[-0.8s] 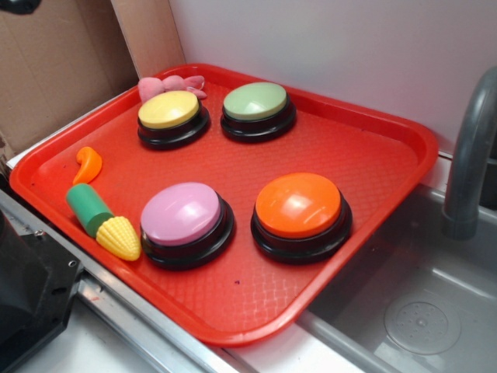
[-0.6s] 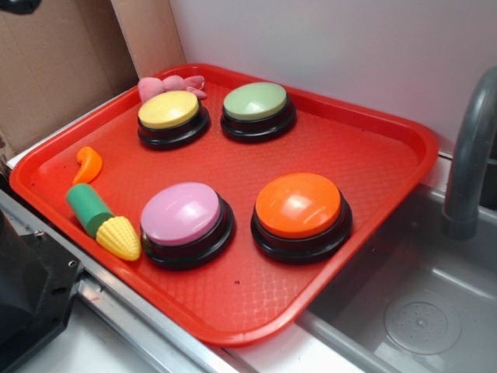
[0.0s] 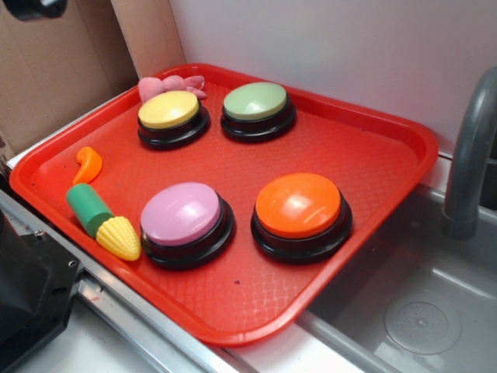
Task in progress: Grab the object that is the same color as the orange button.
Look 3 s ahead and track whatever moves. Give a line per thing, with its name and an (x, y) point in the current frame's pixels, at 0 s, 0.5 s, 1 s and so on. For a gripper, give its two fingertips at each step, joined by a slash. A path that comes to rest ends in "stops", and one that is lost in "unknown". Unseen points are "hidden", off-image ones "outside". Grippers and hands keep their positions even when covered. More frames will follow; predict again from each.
small orange toy pepper: (89, 166) (89, 166) (89, 166) (89, 166) (89, 166) (89, 165) (91, 151)
robot's right gripper: outside/(48, 22) (16, 76)/(79, 62) (47, 131)/(104, 120) (67, 163)/(118, 151) (77, 173)/(119, 165) (89, 171)/(115, 166) (88, 161)/(115, 156)

